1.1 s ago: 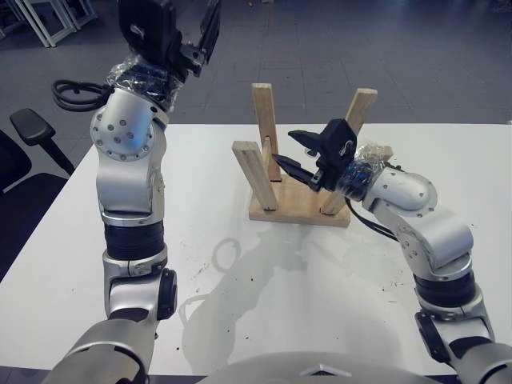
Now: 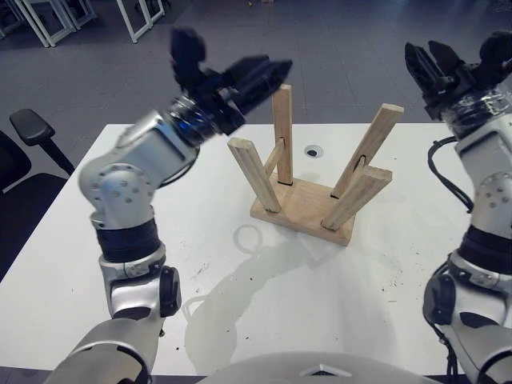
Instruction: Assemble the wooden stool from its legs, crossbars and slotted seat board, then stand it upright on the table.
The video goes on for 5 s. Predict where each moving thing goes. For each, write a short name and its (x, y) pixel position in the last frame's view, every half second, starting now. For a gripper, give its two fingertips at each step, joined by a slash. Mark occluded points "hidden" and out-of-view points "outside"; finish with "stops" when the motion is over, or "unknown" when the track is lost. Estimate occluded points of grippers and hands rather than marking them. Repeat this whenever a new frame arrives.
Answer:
wooden stool: (307, 175) (308, 177) (308, 178) (313, 193) (311, 205) (303, 201) (302, 199) (302, 199) (294, 202) (288, 121) (296, 130)
left gripper: (291, 62)/(269, 58) (281, 112)/(267, 99) (272, 161)/(266, 141) (268, 197)/(270, 179) (268, 135)/(268, 144) (212, 98)/(213, 115) (221, 150)/(221, 152) (251, 222)/(249, 205) (252, 247)/(251, 230) (233, 120)/(230, 133) (242, 58)/(250, 112)
right gripper: (407, 43)/(430, 42) (387, 100)/(402, 93) (367, 156)/(374, 145) (368, 187)/(367, 174) (348, 143)/(351, 146) (362, 146)/(363, 156) (362, 178)/(365, 179) (356, 214)/(363, 203) (350, 238)/(354, 224) (384, 99)/(381, 113) (345, 87)/(344, 105)

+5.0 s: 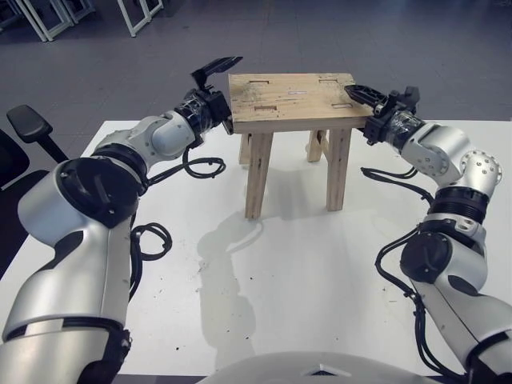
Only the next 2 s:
wooden stool: (296, 130) (312, 129) (315, 133) (319, 138) (318, 132)
left gripper: (242, 58)/(250, 112) (208, 16)/(183, 32) outside (295, 74)/(257, 65) (248, 50)/(197, 45)
right gripper: (345, 87)/(344, 105) (396, 79)/(399, 99) (391, 13)/(419, 13) (351, 63)/(374, 64) (371, 58)/(403, 52)

